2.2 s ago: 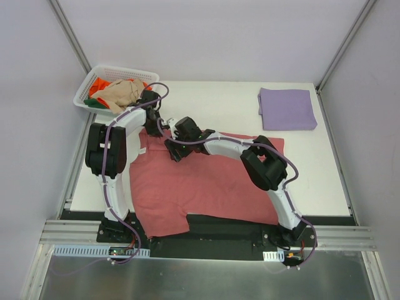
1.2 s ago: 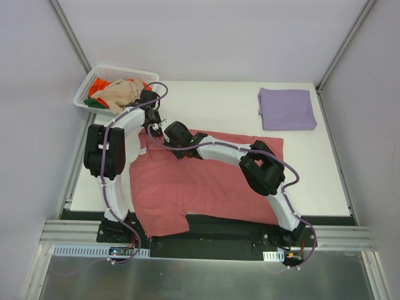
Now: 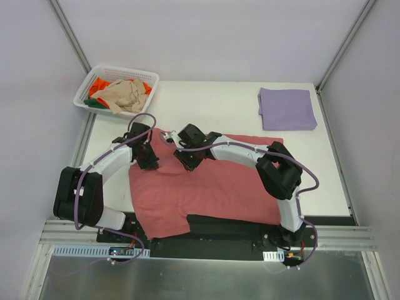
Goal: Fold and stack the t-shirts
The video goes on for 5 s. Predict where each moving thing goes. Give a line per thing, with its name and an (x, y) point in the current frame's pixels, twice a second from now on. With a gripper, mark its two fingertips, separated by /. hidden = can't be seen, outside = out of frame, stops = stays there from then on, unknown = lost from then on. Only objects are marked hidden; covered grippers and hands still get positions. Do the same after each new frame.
red t-shirt: (203, 181) (203, 181) (203, 181) (205, 177) (209, 171) (210, 169) (210, 169) (210, 169) (210, 169) (213, 166) (215, 164)
robot's left gripper: (157, 167)/(158, 167) (150, 160)/(170, 150) (161, 134)/(181, 128) (157, 134)/(175, 127) (161, 126)/(179, 120) (162, 125)/(182, 120) (152, 202)/(172, 200) (152, 223)/(164, 222) (154, 225)/(155, 225) (173, 199)/(174, 199) (183, 167)/(184, 167)
robot's right gripper: (187, 169)/(190, 164) (209, 152)/(227, 144) (252, 138)/(270, 143) (262, 139)/(278, 147) (264, 131)/(280, 138) (275, 134)/(294, 142) (266, 152)/(285, 159) (268, 153)/(288, 160) (269, 154)/(289, 161) (277, 164)/(296, 176) (264, 191)/(280, 206)

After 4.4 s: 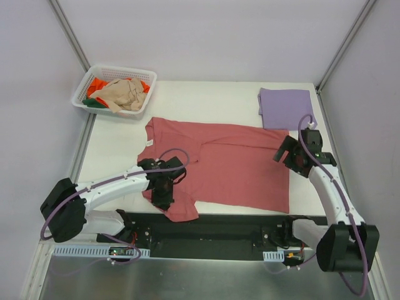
red t-shirt: (212, 167) (215, 164) (216, 163) (215, 162) (216, 163) (216, 163) (216, 163) (216, 163) (215, 163) (215, 159) (215, 154)
robot's left gripper: (166, 209)/(167, 209) (183, 171)/(183, 171) (183, 163)/(183, 163) (179, 165)/(179, 165) (177, 164)/(177, 164) (176, 166)/(176, 166) (175, 166)/(175, 166) (175, 166)/(175, 166) (174, 165)/(174, 165) (169, 159)/(170, 159) (159, 141)/(159, 141)
robot's right gripper: (276, 159)/(296, 170) (265, 187)/(282, 201) (264, 195)/(279, 210) (269, 186)/(286, 200) (278, 186)/(294, 200) (276, 195)/(291, 207) (271, 199)/(282, 208) (272, 204)/(280, 211) (277, 206)/(277, 206) (276, 195)/(276, 195) (277, 170)/(277, 170)

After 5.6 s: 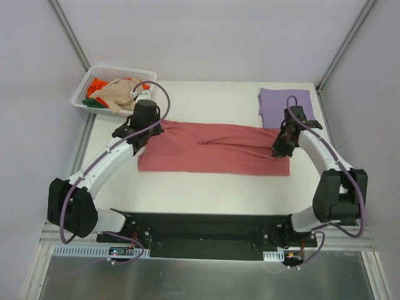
red t-shirt: (214, 148) (214, 148) (214, 148) (214, 148) (217, 146) (221, 143) (200, 151) (197, 155) (197, 155) (197, 155) (197, 150)
robot's left gripper: (157, 125)/(157, 125) (154, 124)/(160, 123) (152, 126)/(172, 120) (166, 147)/(185, 142) (169, 144)/(187, 138) (173, 125)/(190, 117) (192, 103)/(204, 93) (192, 101)/(206, 92) (188, 128)/(205, 122) (192, 151)/(212, 150) (194, 137)/(214, 138)
robot's right gripper: (274, 155)/(274, 155) (272, 150)/(275, 151) (267, 139)/(286, 147) (260, 138)/(278, 144) (262, 136)/(280, 140) (258, 153)/(276, 159) (201, 204)/(216, 197) (212, 184)/(229, 178) (211, 184)/(226, 178) (211, 194)/(224, 187) (216, 187)/(229, 180)

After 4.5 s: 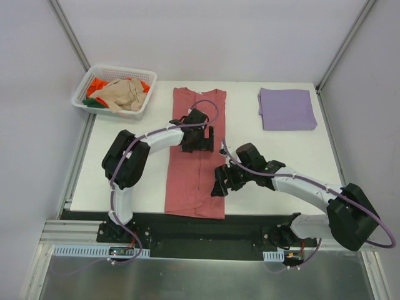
red t-shirt: (197, 155) (197, 150) (198, 145) (198, 142) (198, 142) (199, 144) (199, 155) (200, 139) (199, 134) (198, 130) (198, 129)
robot's left gripper: (192, 151)/(212, 150) (194, 137)/(214, 138) (190, 140)/(210, 141) (156, 187)/(176, 184) (164, 194)/(176, 192) (171, 193)/(172, 193) (172, 206)/(173, 206) (174, 173)/(174, 173) (175, 139)/(176, 139) (180, 126)/(180, 126) (180, 125)/(180, 125)
robot's right gripper: (211, 194)/(224, 187) (216, 187)/(229, 180) (213, 194)/(225, 180) (214, 216)/(224, 198) (217, 210)/(226, 198) (221, 203)/(221, 203) (221, 219)/(221, 219) (217, 177)/(217, 177) (219, 151)/(219, 151) (220, 140)/(220, 140) (218, 137)/(218, 137)

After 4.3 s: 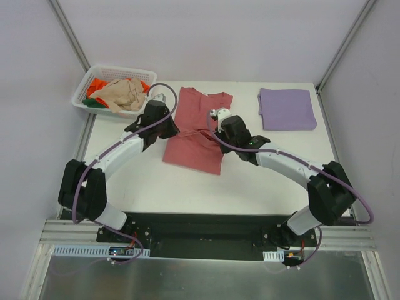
red t-shirt: (198, 130) (198, 130) (198, 129) (198, 129) (198, 129) (198, 129) (198, 129) (198, 129) (196, 138) (191, 159) (190, 168)
robot's left gripper: (178, 130)/(178, 130) (179, 126)/(179, 125) (177, 126)/(184, 124) (165, 132)/(183, 126) (156, 160)/(173, 153) (164, 158)/(168, 156) (167, 157)/(167, 157) (167, 157)/(167, 157) (162, 161)/(162, 161) (146, 161)/(147, 161) (152, 153)/(153, 153)
robot's right gripper: (220, 143)/(220, 143) (219, 137)/(219, 137) (217, 136)/(221, 134) (216, 134)/(234, 130) (217, 153)/(234, 153) (217, 160)/(234, 160) (210, 168)/(224, 164) (214, 171)/(220, 169) (214, 176)/(214, 176) (204, 197)/(204, 197) (207, 190)/(207, 190)

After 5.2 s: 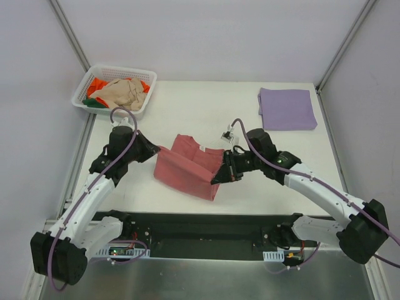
red t-shirt: (190, 168) (191, 165) (193, 163) (193, 161) (193, 162) (195, 163) (196, 163) (196, 163) (196, 163) (198, 161) (212, 147)
robot's left gripper: (158, 148)/(158, 147) (167, 135)/(167, 135) (175, 132)/(176, 132) (168, 132)/(184, 124) (184, 134)/(202, 129) (178, 139)/(196, 133) (168, 142)/(188, 135) (149, 158)/(169, 150) (147, 163)/(167, 155) stops
robot's right gripper: (211, 183)/(211, 183) (220, 168)/(220, 168) (225, 162)/(225, 162) (224, 149)/(238, 153) (209, 161)/(224, 160) (210, 153)/(225, 153) (226, 134)/(246, 133) (220, 151)/(238, 151) (211, 159)/(227, 158) (210, 159)/(213, 158) (229, 132)/(230, 131)

